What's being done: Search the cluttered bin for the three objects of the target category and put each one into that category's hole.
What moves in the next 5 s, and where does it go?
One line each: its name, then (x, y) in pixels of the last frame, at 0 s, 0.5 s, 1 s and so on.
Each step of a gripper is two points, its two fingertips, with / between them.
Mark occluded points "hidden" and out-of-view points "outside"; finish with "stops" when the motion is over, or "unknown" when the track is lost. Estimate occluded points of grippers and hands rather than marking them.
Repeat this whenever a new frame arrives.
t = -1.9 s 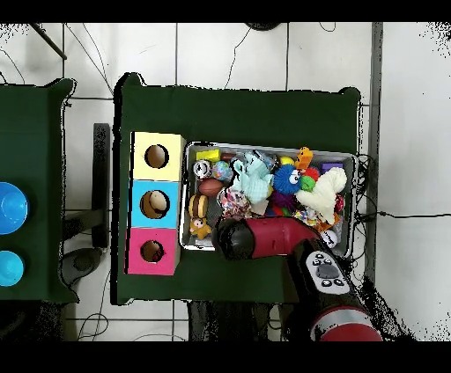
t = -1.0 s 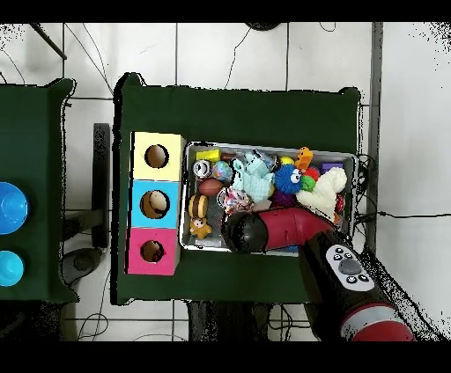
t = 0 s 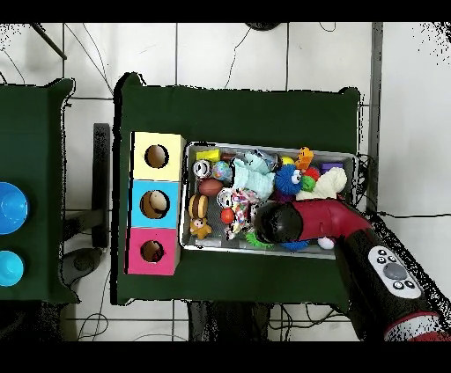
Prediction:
multicolored polka-dot cloth: (266, 212) (286, 212) (286, 212) (285, 212) hidden (285, 210) stops
crumpled polka-dot cloth: (242, 212) (235, 222) stops
gripper: (262, 210)/(262, 210) (285, 209)/(286, 209) (278, 208)/(291, 208) (274, 205)/(288, 204) (272, 203)/(287, 204) (257, 202)/(272, 203) (233, 211)/(248, 210) (212, 212)/(227, 210) (204, 225)/(218, 223) (203, 234)/(216, 232) (192, 241)/(205, 238)

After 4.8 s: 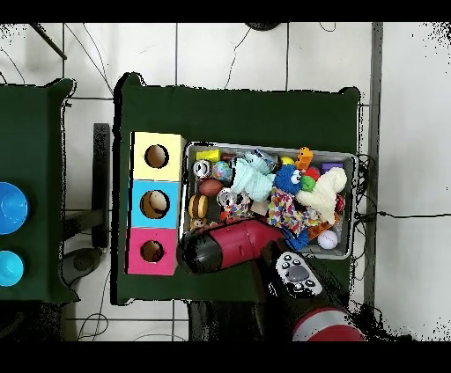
small brown plush doll: (200, 227) (201, 228) (202, 229) (202, 229) (202, 229) (203, 228) (204, 227) (204, 227) (208, 225) (214, 220) (205, 215)
gripper: (197, 239)/(211, 236) (191, 239)/(204, 236) (192, 238)/(204, 235) (193, 239)/(206, 236) (195, 239)/(208, 235) (199, 236)/(211, 233) (203, 229)/(214, 226) (211, 228)/(212, 228) (212, 229)/(213, 229) (221, 224)/(222, 224) (211, 221)/(212, 221)

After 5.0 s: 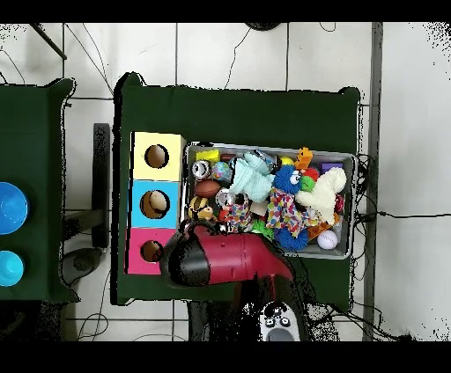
small brown plush doll: (205, 215) (175, 222) (161, 229) (161, 233) (161, 239) (159, 245) (159, 247) (155, 247) (148, 248) stops
gripper: (207, 222)/(208, 222) (176, 227)/(178, 227) (167, 234)/(168, 234) (170, 238)/(171, 238) (167, 247)/(168, 247) (166, 254)/(167, 254) (165, 253)/(166, 253) (160, 253)/(162, 253) (154, 253)/(155, 253) (155, 252)/(158, 252) (151, 251)/(163, 252)

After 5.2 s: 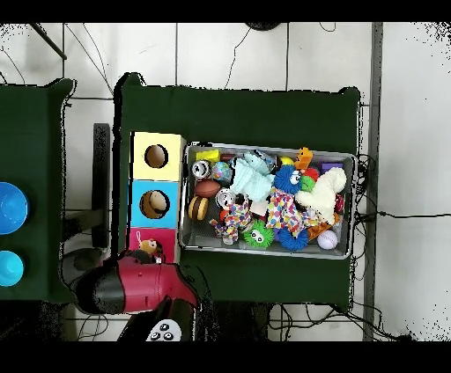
small brown plush doll: (149, 248) (149, 247) (149, 246) (149, 245) (150, 243) (148, 236) (147, 236) (146, 238) (148, 239) stops
gripper: (151, 251)/(163, 252) (152, 251)/(163, 252) (151, 250)/(163, 251) (150, 249)/(162, 251) (155, 248)/(156, 249) (153, 241)/(154, 241) (152, 240)/(152, 240) (151, 242)/(151, 242) (154, 243)/(154, 243) (156, 245)/(156, 245) (150, 244)/(164, 246)

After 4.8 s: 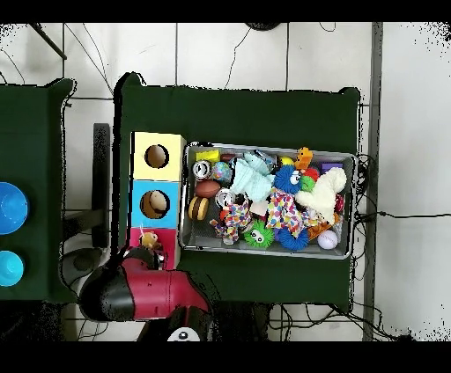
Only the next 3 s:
gripper: (156, 245)/(156, 245) (150, 244)/(164, 246) (151, 243)/(165, 245) (151, 244)/(165, 247) (151, 247)/(166, 250) (151, 246)/(166, 250) (162, 241)/(177, 245)

